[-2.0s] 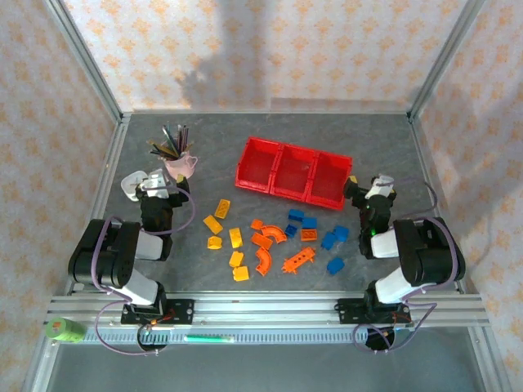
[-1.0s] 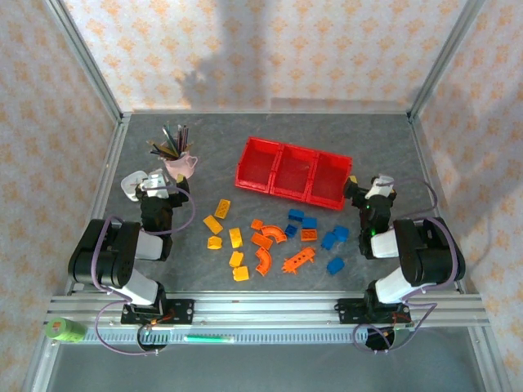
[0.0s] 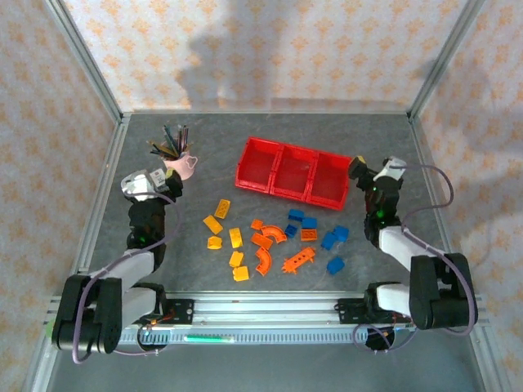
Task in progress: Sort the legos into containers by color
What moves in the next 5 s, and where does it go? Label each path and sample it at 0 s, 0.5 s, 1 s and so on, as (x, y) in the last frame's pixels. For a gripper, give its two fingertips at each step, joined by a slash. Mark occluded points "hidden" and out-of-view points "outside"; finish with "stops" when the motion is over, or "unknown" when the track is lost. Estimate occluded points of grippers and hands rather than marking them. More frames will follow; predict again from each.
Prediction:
blue lego brick: (341, 234) (341, 234) (341, 234) (341, 234) (341, 234) hidden hidden hidden hidden (250, 174) (257, 178)
robot's left gripper: (140, 177)/(169, 168) (150, 180)/(170, 166) (188, 185)/(208, 178) (235, 199)/(258, 198) (253, 206)/(276, 208) (253, 208)/(277, 210) (253, 204)/(277, 207) (235, 197)/(261, 197) (215, 192)/(241, 187) (215, 193)/(241, 188) (220, 195)/(246, 191)
robot's right gripper: (361, 158)/(388, 170) (355, 174)/(376, 192) (341, 187)/(365, 202) (339, 208)/(363, 222) (334, 223)/(353, 233) (339, 228)/(350, 234) (338, 219)/(348, 224) (297, 181)/(308, 184) (262, 156)/(272, 157) (254, 150)/(272, 151) (267, 154)/(291, 156)

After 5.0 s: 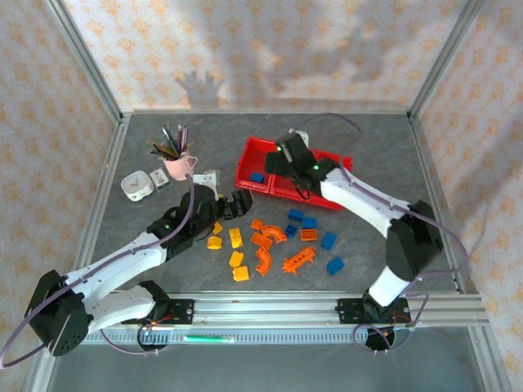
blue lego brick: (310, 223) hidden hidden hidden hidden hidden hidden hidden (268, 158) stops
robot's left gripper: (223, 196)/(248, 193) (239, 209)/(264, 208) (241, 210)/(265, 208) (241, 211)/(266, 210) (239, 207)/(264, 206) (220, 197)/(245, 193) (212, 192)/(237, 186) (216, 193)/(241, 188) (231, 205)/(255, 203) (238, 213)/(261, 210) (238, 214)/(261, 211)
robot's right gripper: (272, 160)/(296, 163) (297, 216)/(320, 219) (302, 221)/(319, 222) (305, 220)/(316, 221) (298, 197)/(309, 198) (265, 168)/(276, 169) (256, 152)/(270, 153) (259, 153)/(281, 154) (281, 183)/(306, 186) (293, 211)/(318, 216) (287, 213)/(309, 216)

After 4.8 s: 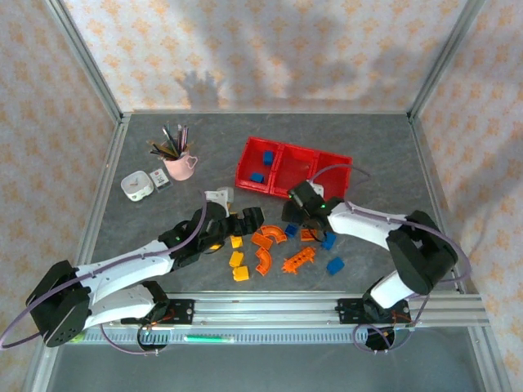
robot's left gripper: (238, 214)/(261, 211) (238, 215)/(261, 212) (237, 215)/(261, 212) (229, 206)/(253, 202) (211, 195)/(235, 188) (211, 194)/(235, 187) (216, 200)/(240, 195) (227, 216)/(250, 212) stops
robot's right gripper: (290, 213)/(313, 218) (287, 214)/(306, 215) (288, 212)/(301, 212) (273, 193)/(286, 192) (250, 158)/(262, 159) (250, 152)/(270, 152) (268, 181)/(290, 180) (279, 220)/(297, 222) (283, 224)/(299, 228) (282, 226)/(296, 230) (283, 225)/(293, 228)

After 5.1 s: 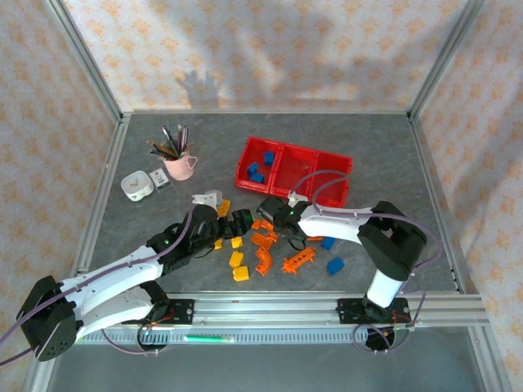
robot's left gripper: (225, 218)/(249, 214) (220, 214)/(244, 209) (208, 201)/(232, 193) (213, 200)/(237, 193) (241, 213)/(265, 211) (254, 223)/(278, 222) (256, 224)/(280, 225) (257, 224)/(281, 224) (257, 223)/(281, 223) (244, 210)/(269, 207) (219, 196)/(243, 188)
robot's right gripper: (285, 225)/(294, 227) (278, 196)/(287, 198) (262, 159)/(273, 161) (263, 159)/(282, 161) (302, 194)/(325, 200) (317, 227)/(339, 233) (329, 234)/(345, 241) (327, 236)/(342, 244) (330, 235)/(339, 239) (309, 189)/(316, 192) (271, 152)/(278, 154)

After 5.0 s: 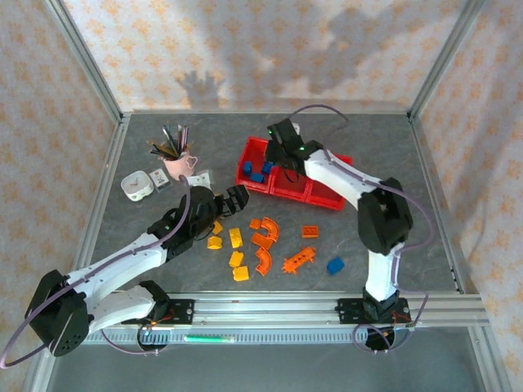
blue lego brick: (335, 265) (335, 265) (335, 265) (335, 265) (335, 265) hidden hidden hidden hidden (258, 167) (258, 167)
robot's left gripper: (219, 196)/(243, 188) (218, 196)/(242, 189) (235, 207)/(259, 205) (250, 222)/(274, 223) (252, 225)/(276, 226) (251, 224)/(276, 226) (250, 223)/(275, 225) (233, 210)/(259, 208) (211, 198)/(237, 192) (213, 200)/(239, 195) (234, 212)/(259, 211)
robot's right gripper: (272, 153)/(279, 154) (259, 149)/(275, 152) (296, 177)/(319, 183) (324, 226)/(347, 238) (325, 249)/(347, 263) (323, 254)/(338, 264) (325, 255)/(333, 260) (297, 202)/(305, 205) (261, 155)/(269, 156) (263, 157)/(282, 160) (292, 205)/(317, 208)

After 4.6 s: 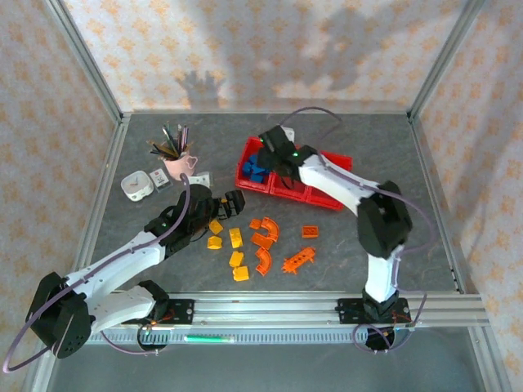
orange rectangular lego brick: (310, 232) hidden hidden hidden hidden hidden hidden hidden (297, 167) stops
robot's left gripper: (214, 200)/(239, 195) (234, 212)/(260, 211) (240, 221)/(265, 218) (241, 221)/(265, 218) (234, 209)/(259, 206) (225, 198)/(251, 193) (226, 196)/(251, 192) (235, 217)/(260, 216) (234, 225)/(258, 223) (232, 223)/(257, 221) (230, 222)/(255, 220)
robot's right gripper: (264, 158)/(283, 161) (293, 206)/(317, 209) (299, 228)/(321, 228) (303, 230)/(315, 229) (291, 196)/(304, 197) (287, 163)/(302, 164) (288, 174)/(309, 176) (296, 225)/(320, 229) (294, 255)/(320, 265) (289, 254)/(307, 262) (288, 252)/(300, 256)

